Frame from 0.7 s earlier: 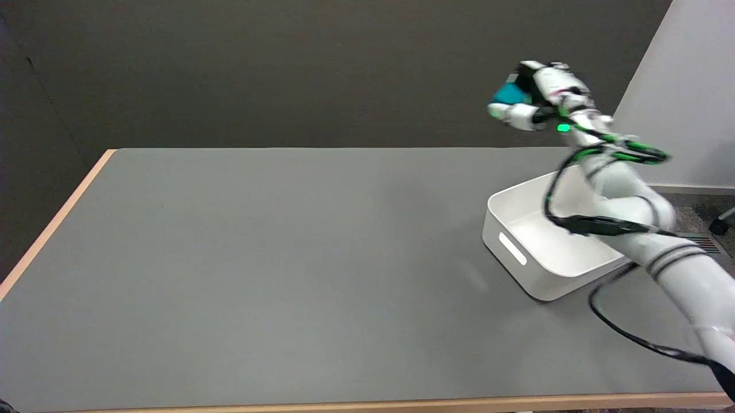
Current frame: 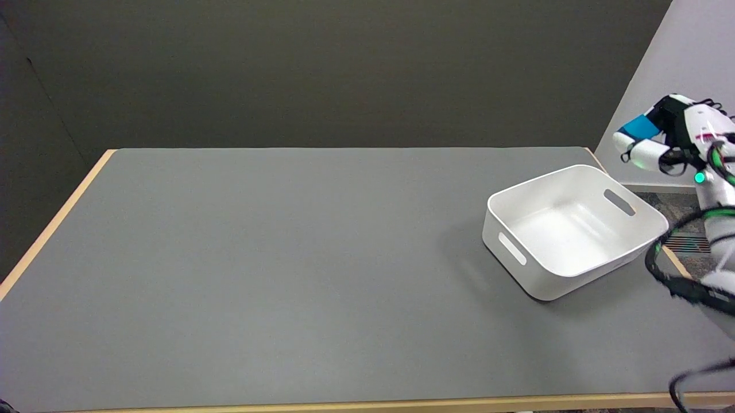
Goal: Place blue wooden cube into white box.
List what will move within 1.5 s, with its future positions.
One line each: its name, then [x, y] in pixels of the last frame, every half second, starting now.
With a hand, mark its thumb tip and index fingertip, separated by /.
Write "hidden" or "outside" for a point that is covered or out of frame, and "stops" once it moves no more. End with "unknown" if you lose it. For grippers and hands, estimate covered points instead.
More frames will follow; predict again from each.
blue wooden cube: [640, 130] [609, 161] [579, 192] [537, 218]
robot hand: [617, 138]/[643, 116] [588, 168]/[612, 146] [558, 199]/[582, 176] [551, 201]/[576, 162]

